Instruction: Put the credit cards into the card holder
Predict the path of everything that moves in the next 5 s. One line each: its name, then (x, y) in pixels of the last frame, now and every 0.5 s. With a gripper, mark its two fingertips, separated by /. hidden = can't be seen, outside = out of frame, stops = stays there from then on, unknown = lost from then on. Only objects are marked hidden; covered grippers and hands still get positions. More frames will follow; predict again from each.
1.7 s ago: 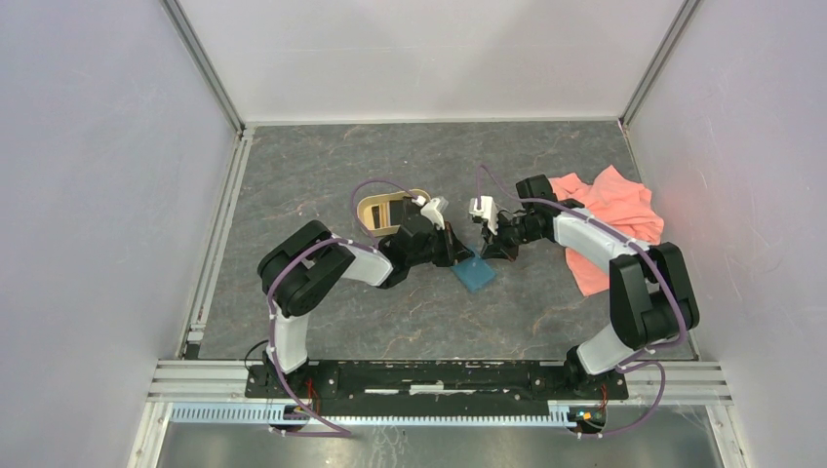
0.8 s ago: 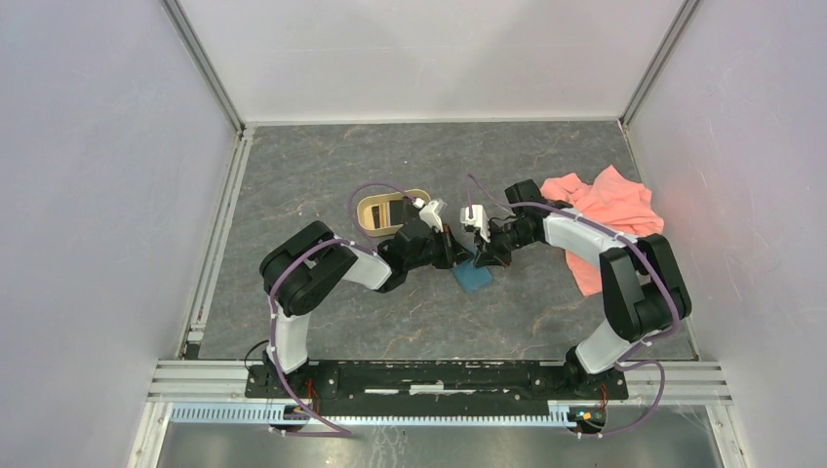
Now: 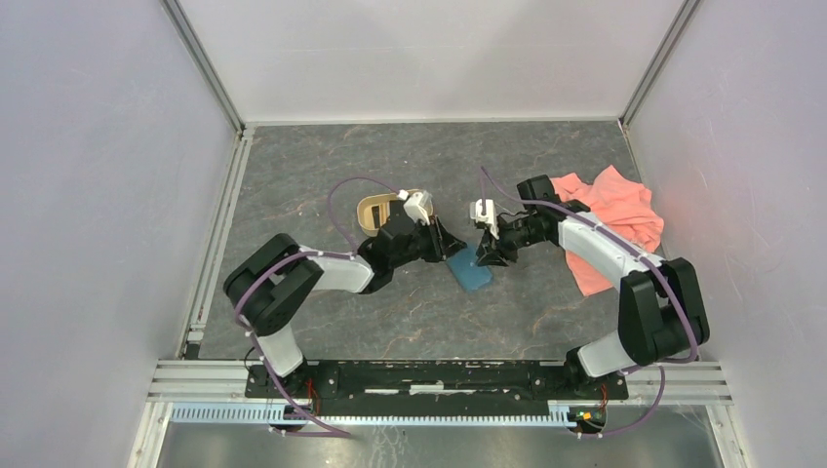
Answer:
robot's left gripper: (461, 244)/(465, 244) (433, 267)/(445, 266) (440, 274)/(453, 271) (448, 272)/(460, 268) (450, 271)/(462, 267) (451, 270)/(463, 266) (453, 269)/(463, 266) (458, 267)/(468, 263) (443, 262)/(462, 261) (440, 242)/(458, 243) (456, 245)/(472, 247)
robot's right gripper: (476, 263)/(476, 255) (478, 260)/(484, 240) (477, 264)/(482, 250) (480, 255)/(480, 255) (481, 256)/(483, 250) (482, 252)/(483, 251) stops

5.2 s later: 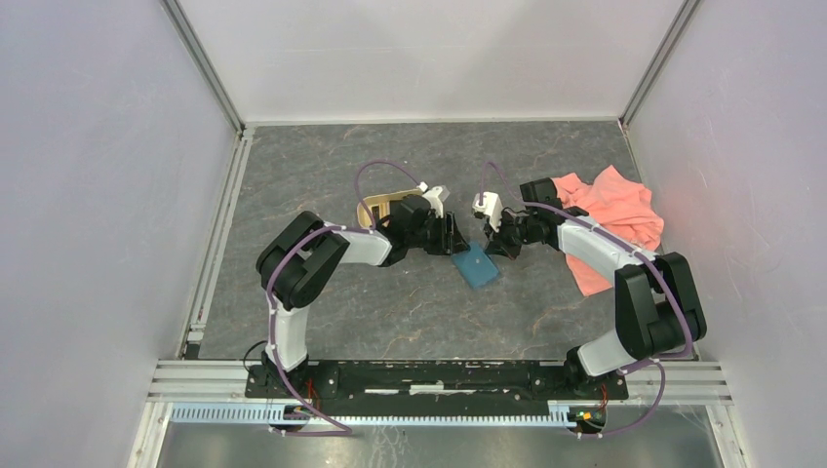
robot's right gripper: (484, 251)/(484, 251) (485, 253)/(485, 253) (484, 256)/(484, 256) (480, 260)/(480, 260) (480, 260)/(480, 260) (480, 258)/(480, 258) (482, 260)/(482, 260) (479, 263)/(479, 263) stops

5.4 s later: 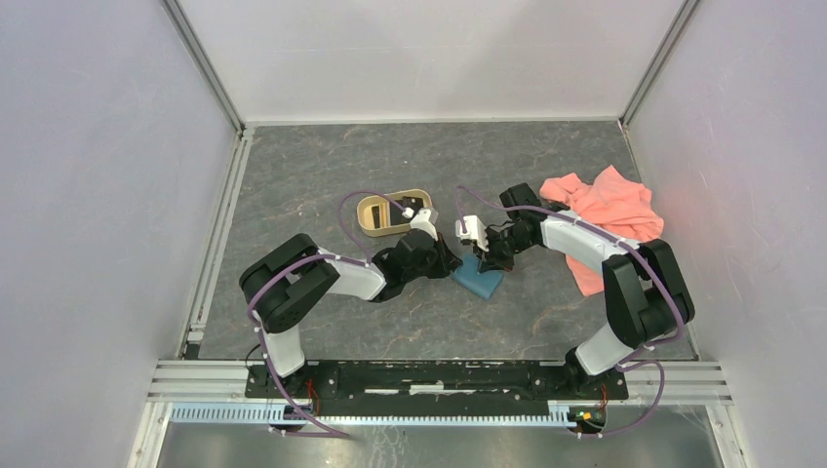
robot's left gripper: (460, 261)/(460, 261) (460, 261)/(460, 261) (460, 261)/(460, 261) (460, 261)/(460, 261) (460, 260)/(461, 260) (450, 239)/(466, 240) (445, 257)/(461, 258) (448, 262)/(462, 263) stops
robot's right gripper: (478, 270)/(478, 270) (477, 271)/(477, 271) (477, 272)/(477, 272) (477, 282)/(477, 282) (476, 295)/(471, 281) (488, 273)/(490, 251) (482, 272)/(487, 255) (482, 268)/(485, 256) (481, 266)/(484, 255) stops

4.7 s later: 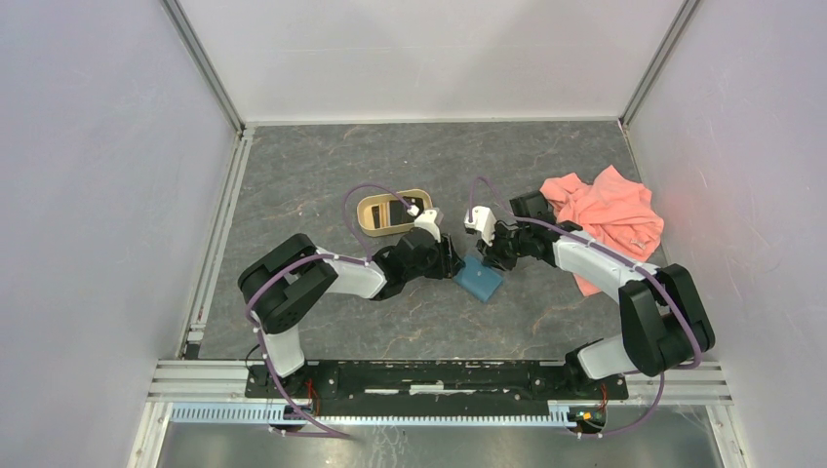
robot's left gripper: (451, 262)/(463, 263) (453, 261)/(463, 262) (459, 258)/(463, 258) (459, 258)/(463, 258) (451, 248)/(462, 248) (446, 270)/(456, 269) (455, 282)/(465, 279) (458, 281)/(467, 278) stops

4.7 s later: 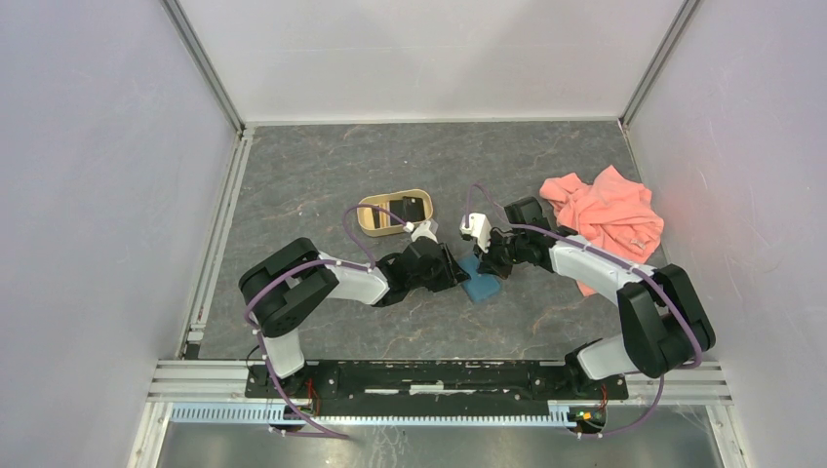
robot's left gripper: (461, 279)/(468, 277) (462, 279)/(468, 277) (463, 279)/(469, 276) (463, 278)/(469, 276) (464, 278)/(469, 276) (464, 278)/(469, 276) (465, 278)/(470, 276) (458, 271)/(471, 268) (424, 235)/(451, 240) (416, 254)/(440, 259) (446, 287)/(470, 292)
robot's right gripper: (477, 270)/(477, 270) (476, 271)/(476, 271) (477, 273)/(477, 273) (475, 273)/(475, 273) (476, 274)/(476, 274) (477, 275)/(477, 275) (478, 283)/(479, 280) (484, 286)/(485, 264) (497, 256)/(506, 228) (502, 268)/(508, 242) (505, 281)/(506, 263)

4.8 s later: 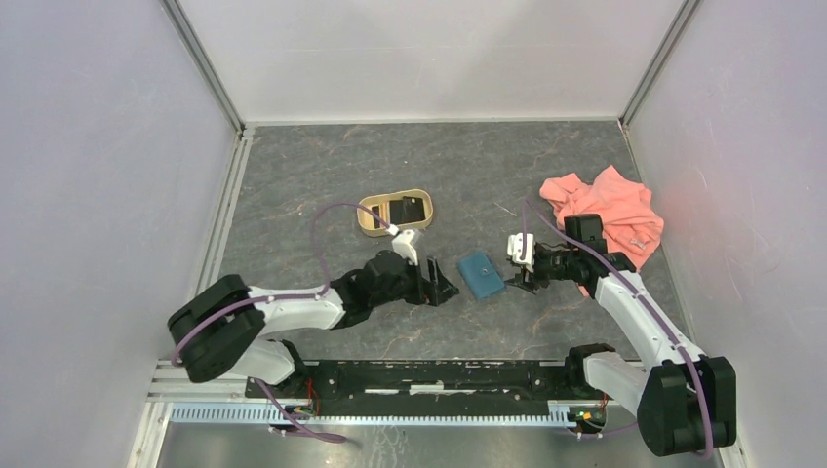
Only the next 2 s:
robot's left gripper: (434, 285)/(457, 289) (448, 287)/(469, 287) (464, 277)/(476, 274) (446, 256)/(458, 254) (392, 203)/(422, 207)
robot's right gripper: (504, 281)/(506, 259) (506, 281)/(507, 277) (508, 279)/(508, 275) (513, 267)/(514, 262) (535, 222)/(561, 189)

